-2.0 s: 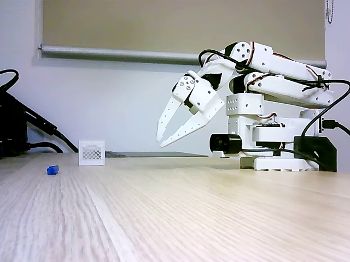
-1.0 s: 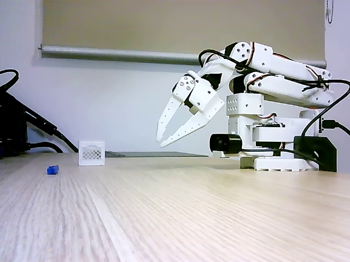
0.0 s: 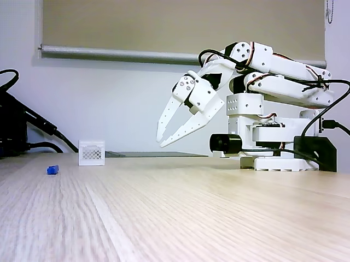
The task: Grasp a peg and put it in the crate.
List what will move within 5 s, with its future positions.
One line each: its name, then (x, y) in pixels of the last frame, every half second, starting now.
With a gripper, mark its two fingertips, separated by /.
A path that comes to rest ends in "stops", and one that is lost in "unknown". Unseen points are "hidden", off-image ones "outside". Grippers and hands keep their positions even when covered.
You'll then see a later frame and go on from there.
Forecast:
blue peg: (52, 170) (52, 170) (52, 170) (52, 170) (52, 170) (52, 170) (52, 170) (52, 170) (55, 170) (55, 169) (52, 162)
gripper: (158, 144)/(158, 144) (158, 144)/(158, 144) (158, 144)/(158, 144) (158, 144)/(158, 144) (166, 149)/(166, 149) (123, 135)/(123, 135) (64, 164)/(62, 164) (58, 164)/(49, 162) (60, 170)/(43, 165) (57, 173)/(43, 169) (57, 170)/(53, 169)

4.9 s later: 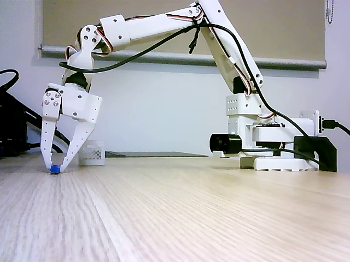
blue peg: (55, 169) (42, 135) (70, 106) (85, 120) (91, 141) (94, 150) stops
gripper: (57, 172)/(53, 171) (39, 133)/(36, 130) (72, 98)/(70, 97) (86, 120)/(84, 119) (89, 132)/(82, 130) (81, 121)/(81, 120) (83, 117)/(83, 117) (134, 112)/(133, 112) (152, 129)/(152, 128) (155, 135)/(155, 135) (155, 135)/(155, 135)

